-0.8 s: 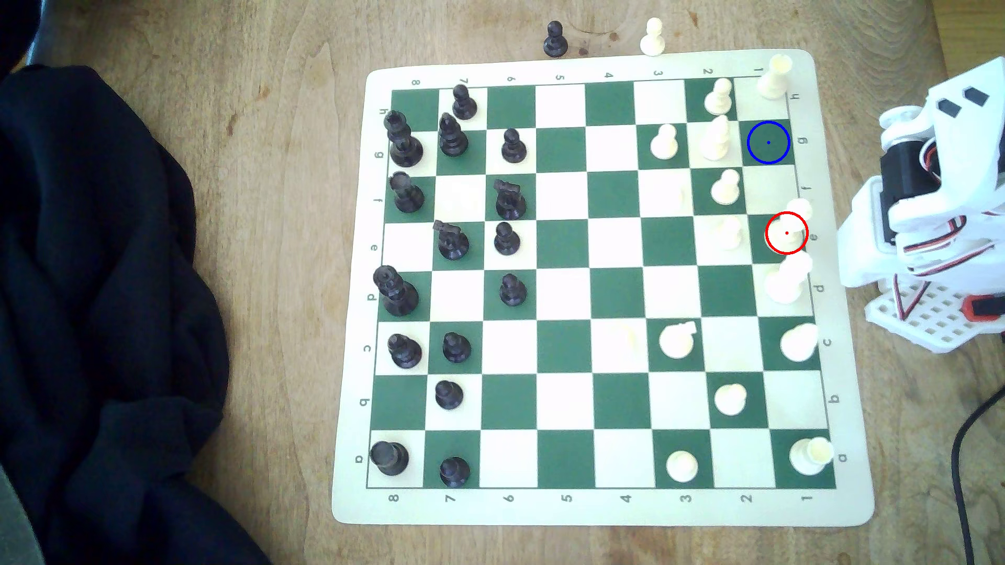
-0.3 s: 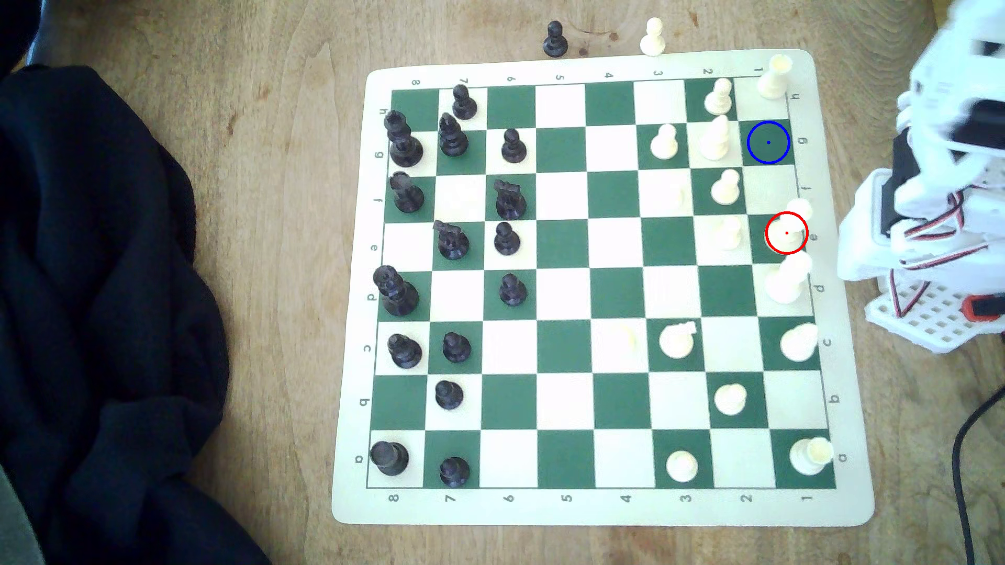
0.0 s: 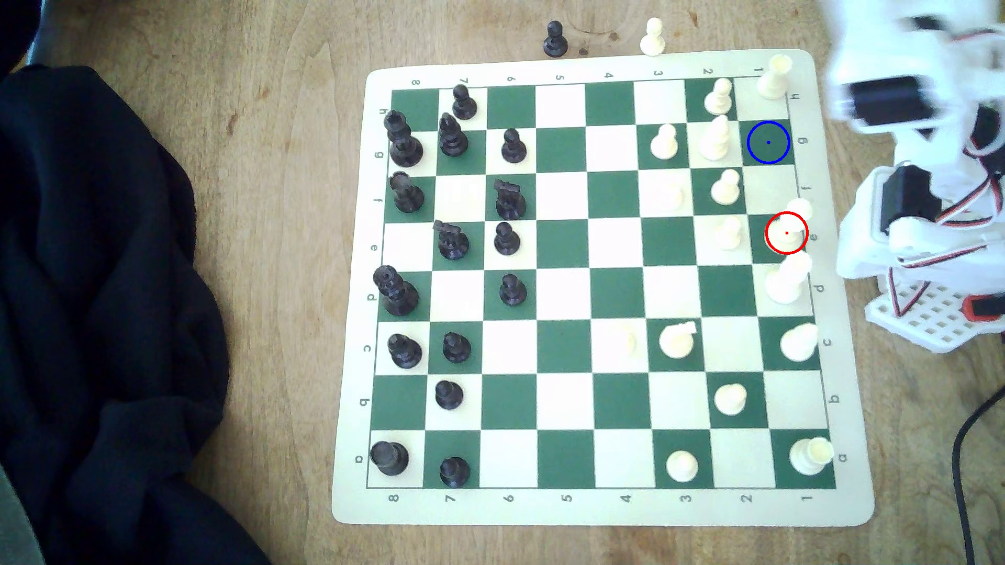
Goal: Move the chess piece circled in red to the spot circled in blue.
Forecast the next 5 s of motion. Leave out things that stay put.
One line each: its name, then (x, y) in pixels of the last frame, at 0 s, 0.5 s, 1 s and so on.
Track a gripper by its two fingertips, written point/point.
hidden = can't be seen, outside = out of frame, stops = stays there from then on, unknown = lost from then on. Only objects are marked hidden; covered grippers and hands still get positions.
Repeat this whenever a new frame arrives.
white chess king: (790, 226) (790, 226) (790, 226) (790, 226) (790, 226) (790, 226) (790, 226) (790, 226) (792, 223) (788, 197) (782, 165)
gripper: outside (715, 70)/(715, 70) (792, 153)/(792, 153) (792, 205)/(801, 188) (806, 219)/(819, 189) (815, 224)/(827, 197) (797, 221)/(807, 201) (794, 225)/(803, 205) (794, 225)/(799, 213) (795, 191)/(801, 179) (792, 136)/(801, 126)

